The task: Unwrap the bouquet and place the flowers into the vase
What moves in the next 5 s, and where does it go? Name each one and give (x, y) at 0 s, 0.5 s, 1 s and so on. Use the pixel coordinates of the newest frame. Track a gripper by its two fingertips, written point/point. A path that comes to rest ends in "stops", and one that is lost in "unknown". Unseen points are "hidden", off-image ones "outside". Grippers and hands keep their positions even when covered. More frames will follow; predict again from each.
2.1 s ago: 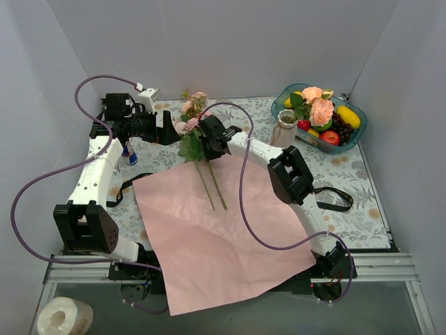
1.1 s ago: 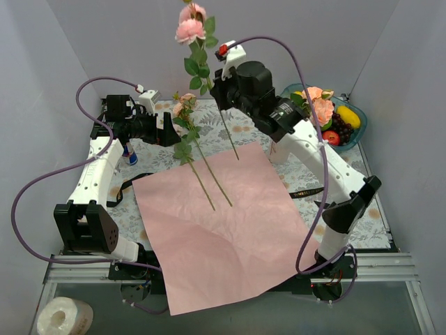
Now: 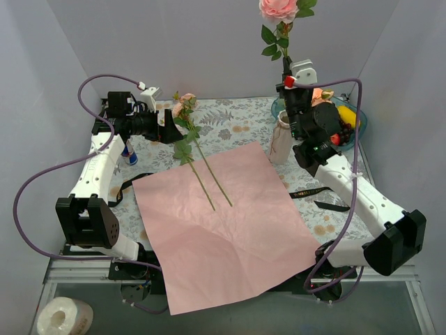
pink rose stem: (282, 35) (279, 45) (284, 59) (289, 87) stops
peach rose stem: (194, 134) (194, 134) (194, 134) (194, 134) (194, 134) (194, 134) (194, 134) (193, 133) (201, 105) (232, 35) (269, 26)
robot's left gripper: (165, 132)/(183, 136) (165, 128)/(183, 133) (164, 128)/(182, 132) (164, 126)/(182, 131) (159, 127)/(178, 129) (142, 130)/(161, 128) (142, 130)/(161, 129) (141, 131)/(160, 130) (142, 132)/(161, 131) (142, 130)/(161, 129) (145, 129)/(162, 129)
robot's right gripper: (287, 57)/(287, 57) (281, 69)/(281, 69) (282, 81)/(287, 80) (265, 94)/(290, 89) (200, 116)/(217, 101) (195, 157)/(206, 146) (198, 157)/(207, 149) (203, 156)/(203, 156) (204, 130)/(204, 130) (248, 79)/(248, 79) (274, 65)/(274, 65)

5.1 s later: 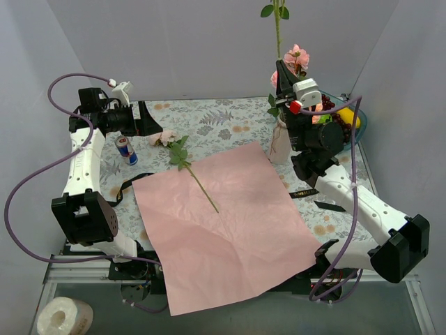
peach rose stem: (278, 24) (292, 22) (304, 24) (302, 56) (297, 85) (296, 92) stops
robot's left gripper: (145, 129)/(162, 129) (144, 116)/(160, 116) (145, 116)/(161, 115) (146, 120)/(162, 119) (145, 119)/(161, 119) (141, 123)/(159, 120) (139, 125)/(158, 122) (135, 122)/(154, 119) (129, 122)/(148, 118) stops
robot's right gripper: (281, 59)/(281, 59) (297, 46)/(297, 46) (298, 60)/(298, 60) (295, 68)/(306, 66) (289, 76)/(320, 73) (292, 113)/(322, 111) (292, 83)/(323, 66) (174, 112)/(194, 92) (190, 164)/(204, 152) (183, 168)/(194, 158) (184, 173)/(192, 165)

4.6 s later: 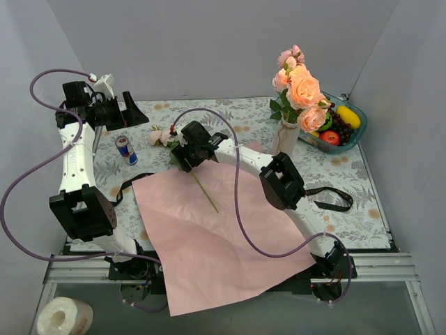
peach rose stem: (296, 93) (296, 93) (296, 93) (297, 94) (298, 94) (296, 94) (295, 95) (287, 94) (281, 92) stops
pale pink flower stem: (180, 157) (180, 157) (179, 145) (258, 80) (344, 13) (352, 9) (331, 18) (315, 33) (304, 42) (321, 53) (334, 57)
robot's left gripper: (130, 123)/(148, 119) (131, 124)/(149, 120) (131, 124)/(149, 121) (133, 119)/(150, 117) (135, 119)/(151, 116) (135, 116)/(151, 114) (135, 116)/(151, 114) (135, 117)/(151, 115) (135, 117)/(151, 115) (135, 117)/(151, 114) (133, 112)/(150, 111)
robot's right gripper: (183, 169)/(194, 159) (183, 174)/(190, 166) (191, 162)/(191, 162) (224, 44)/(224, 44) (348, 3)/(348, 3) outside (323, 37)/(323, 37) (308, 54)/(308, 54) (297, 66)/(311, 65) (310, 64)/(314, 64) (308, 68)/(308, 68)

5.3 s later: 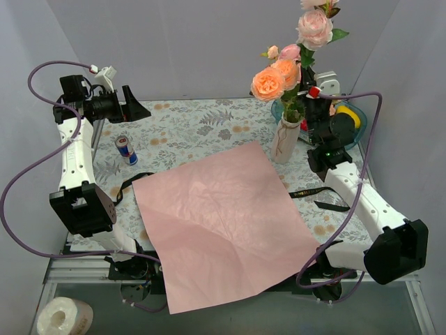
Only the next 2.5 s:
pale pink flower stem: (311, 44) (318, 24) (305, 38) (306, 49) (298, 64) (290, 79)
robot's left gripper: (134, 115)/(150, 113) (134, 115)/(151, 113) (135, 116)/(151, 115) (134, 117)/(151, 115) (132, 110)/(149, 110) (142, 107)/(159, 107)
robot's right gripper: (307, 63)/(307, 63) (313, 37)/(313, 37) (298, 66)/(298, 66) (293, 74)/(305, 72) (289, 68)/(319, 63) (299, 66)/(332, 62)

